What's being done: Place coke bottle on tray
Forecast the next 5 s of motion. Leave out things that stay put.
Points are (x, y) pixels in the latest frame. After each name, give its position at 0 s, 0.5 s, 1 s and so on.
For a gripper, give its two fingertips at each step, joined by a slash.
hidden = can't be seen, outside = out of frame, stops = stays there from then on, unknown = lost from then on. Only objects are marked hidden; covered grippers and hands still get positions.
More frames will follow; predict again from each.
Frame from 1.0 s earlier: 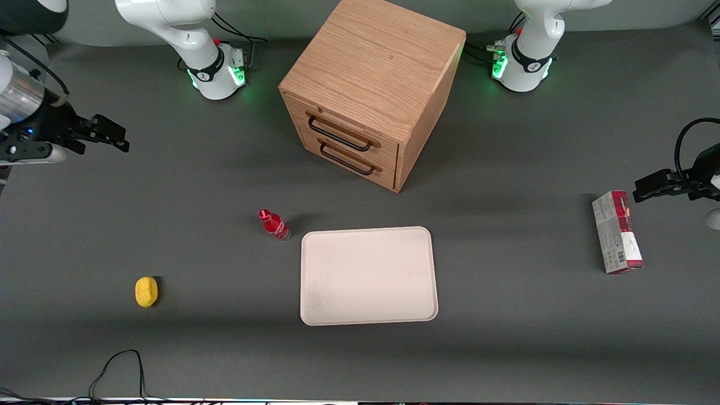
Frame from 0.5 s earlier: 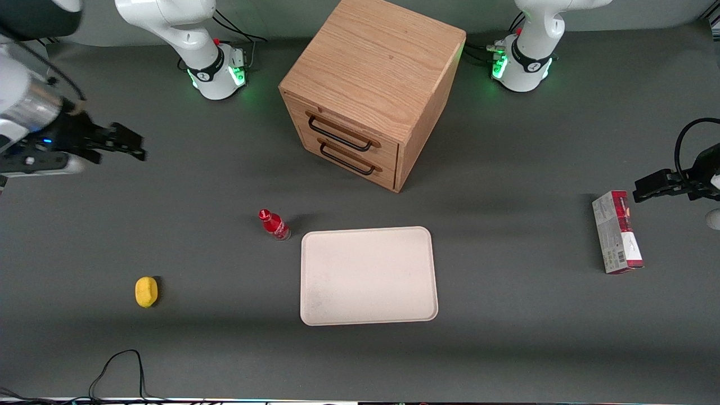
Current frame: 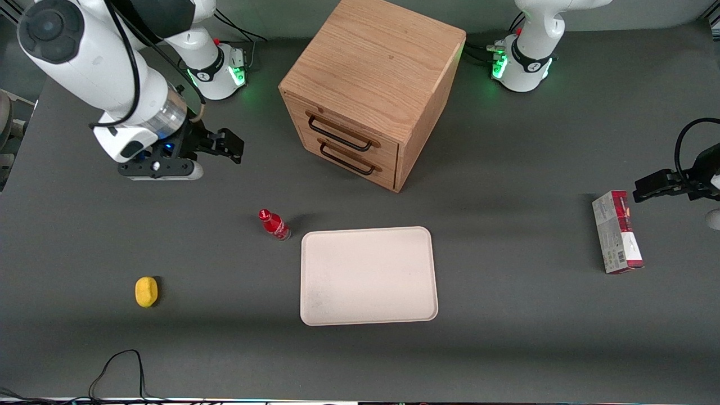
red coke bottle: (274, 225) (274, 225) (274, 225) (274, 225) (272, 227) (258, 222) (248, 220) (269, 241) (301, 279) (308, 291) (315, 290)
gripper: (197, 160)/(238, 160) (229, 207)/(267, 207) (256, 220)/(289, 220) (256, 215)/(284, 215) (260, 218)/(271, 218) (241, 211)/(253, 212) (218, 200)/(232, 201) (243, 230)/(256, 230) (283, 271)/(295, 270) (292, 281)/(304, 280) (298, 284)/(312, 282)

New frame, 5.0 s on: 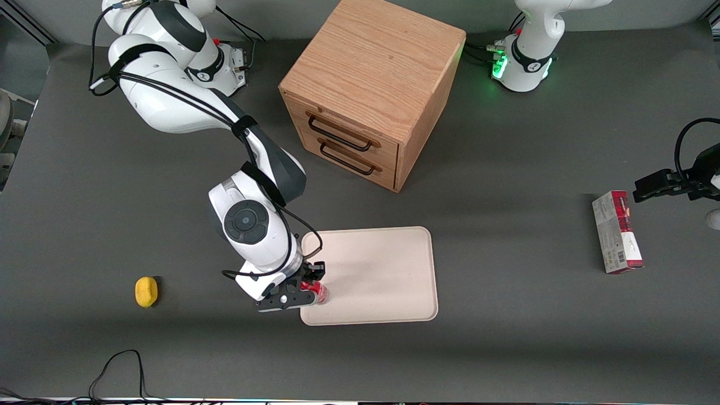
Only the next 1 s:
gripper: (298, 284)/(312, 282) (272, 272)/(310, 267) (200, 215)/(241, 212)

